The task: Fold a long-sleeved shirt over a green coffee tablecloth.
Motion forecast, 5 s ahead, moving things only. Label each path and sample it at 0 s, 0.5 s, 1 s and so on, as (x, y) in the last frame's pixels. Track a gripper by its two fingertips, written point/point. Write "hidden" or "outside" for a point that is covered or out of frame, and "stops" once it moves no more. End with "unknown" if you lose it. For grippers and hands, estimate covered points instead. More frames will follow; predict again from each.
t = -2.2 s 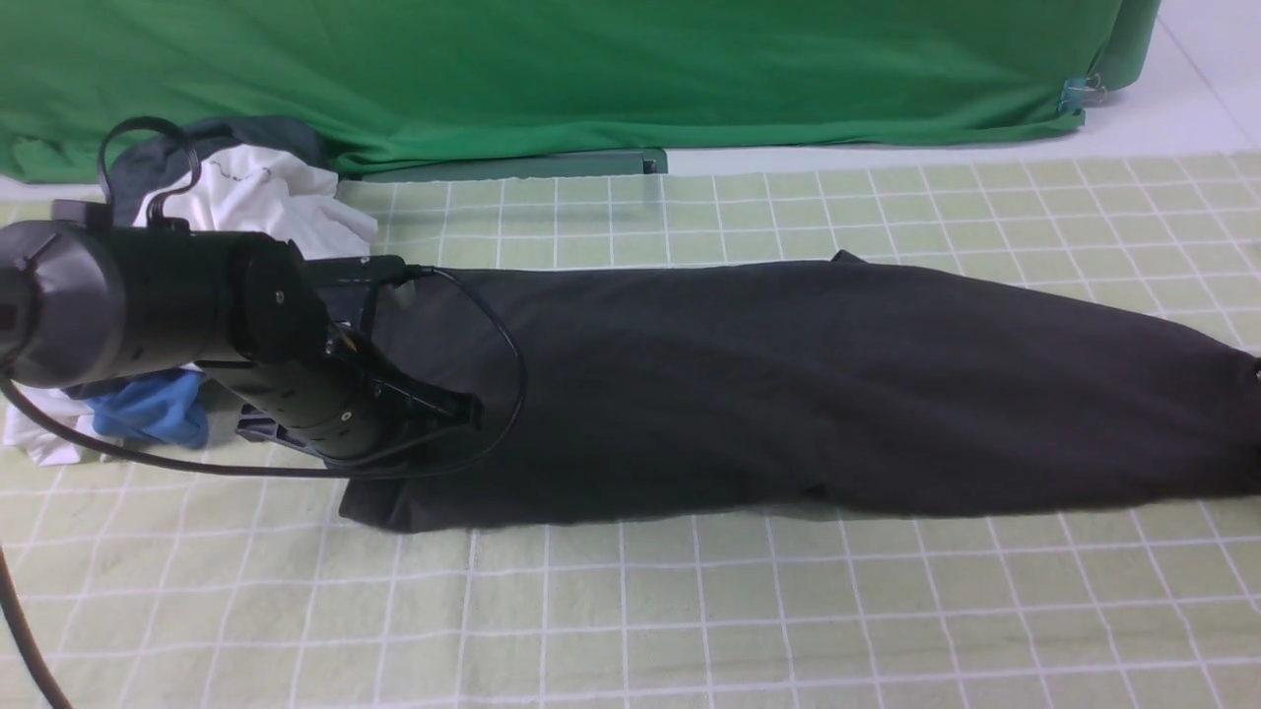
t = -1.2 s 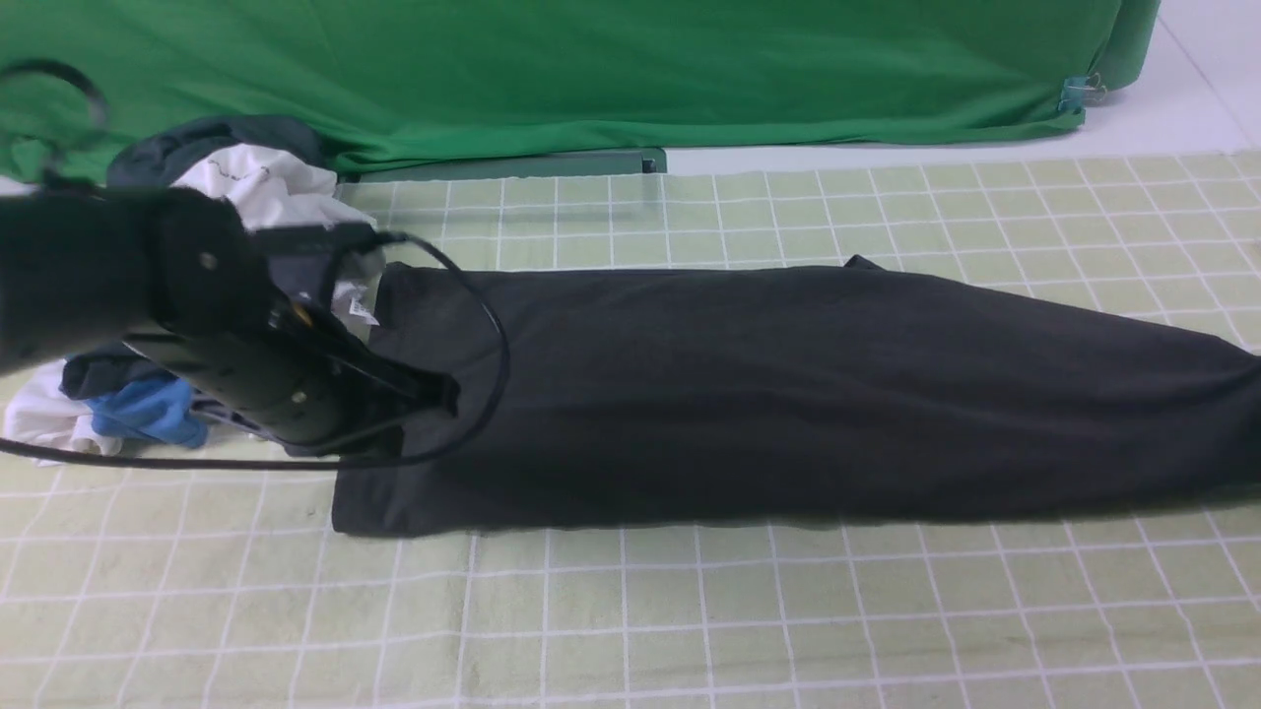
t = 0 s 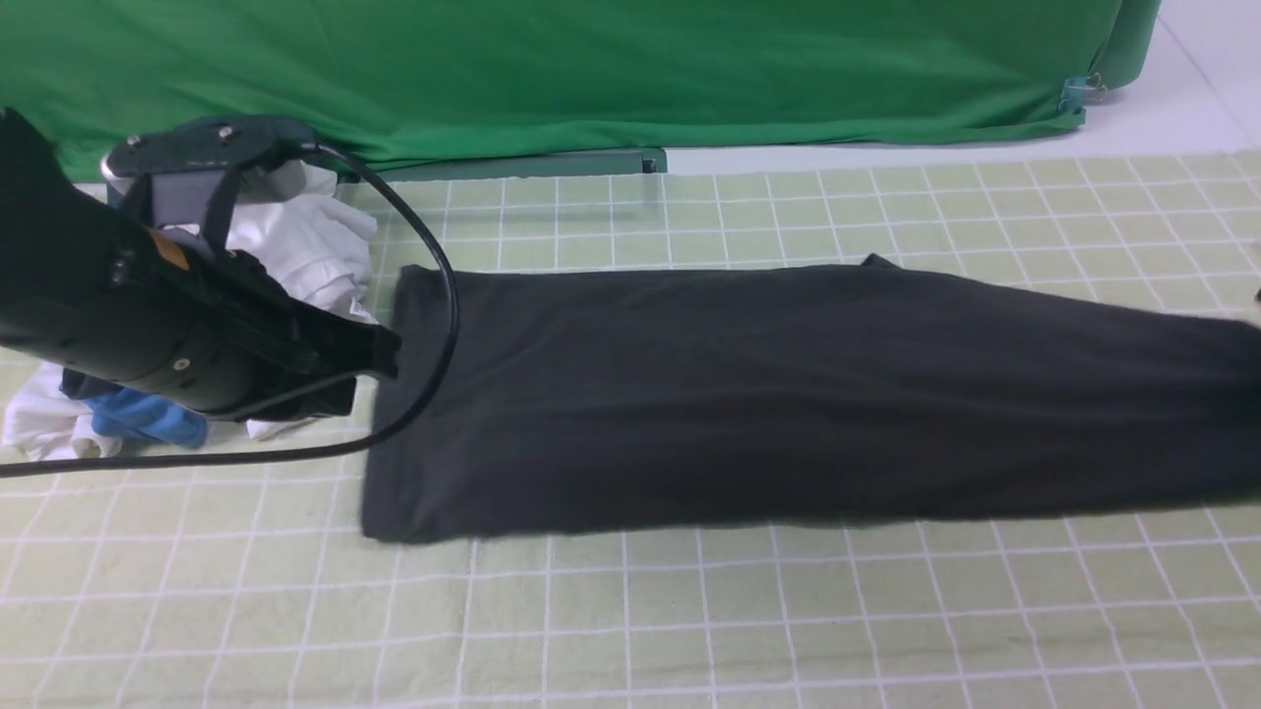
dark long-sleeved shirt: (812, 398) (790, 393) (757, 386) (699, 404) stops
robot's left gripper: (337, 395)/(339, 395) (296, 356)/(298, 356) (312, 361)/(314, 361) (317, 362)/(319, 362) (317, 365)/(318, 365) (398, 361)/(400, 361) (561, 394)/(563, 394) (543, 466)/(545, 466) (467, 344)/(468, 345) (146, 357)/(149, 358) (125, 525)/(127, 526)
robot's right gripper: outside outside (794, 236)/(802, 236) (509, 375)/(518, 375) (427, 350)/(499, 350) (810, 236)/(812, 235) (868, 352)/(869, 351) (899, 492)/(900, 491) (959, 301)/(960, 301) outside outside

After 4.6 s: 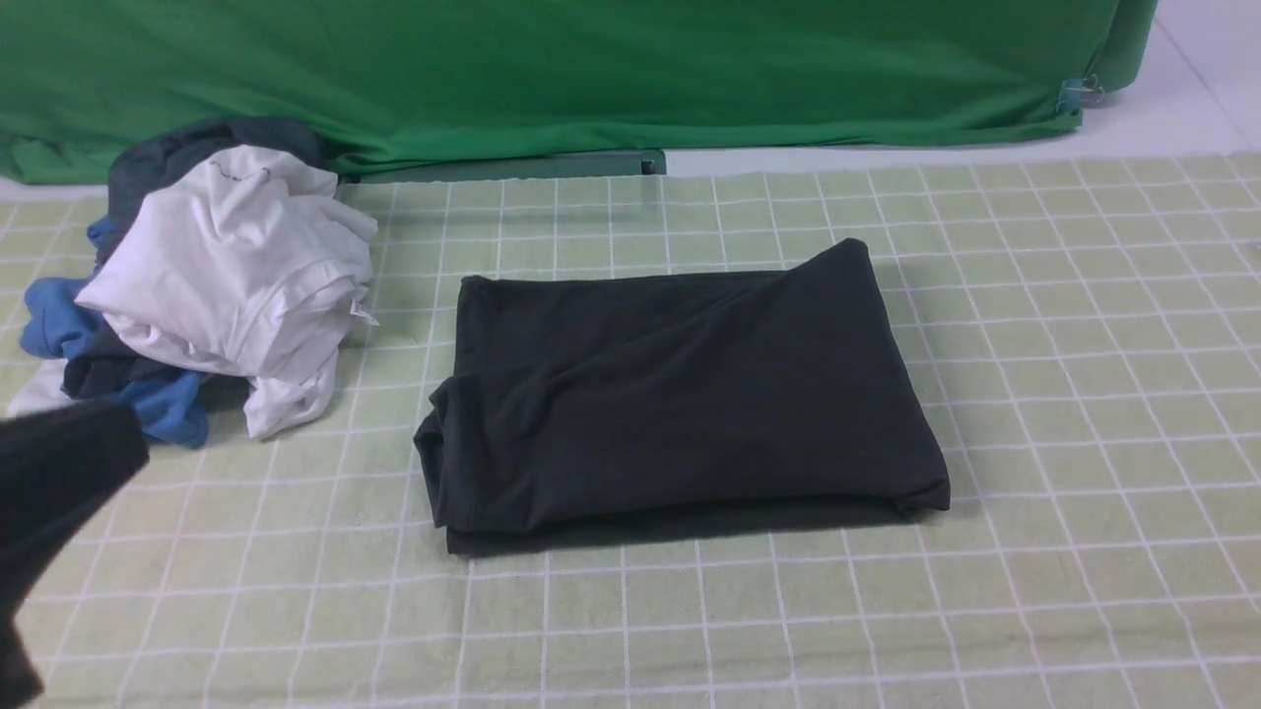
robot's left gripper: (116, 421)/(119, 422) (125, 523)/(127, 524) (128, 526)/(130, 527) (98, 476)/(101, 478) (59, 576)/(61, 576) (78, 599)/(81, 600) stops

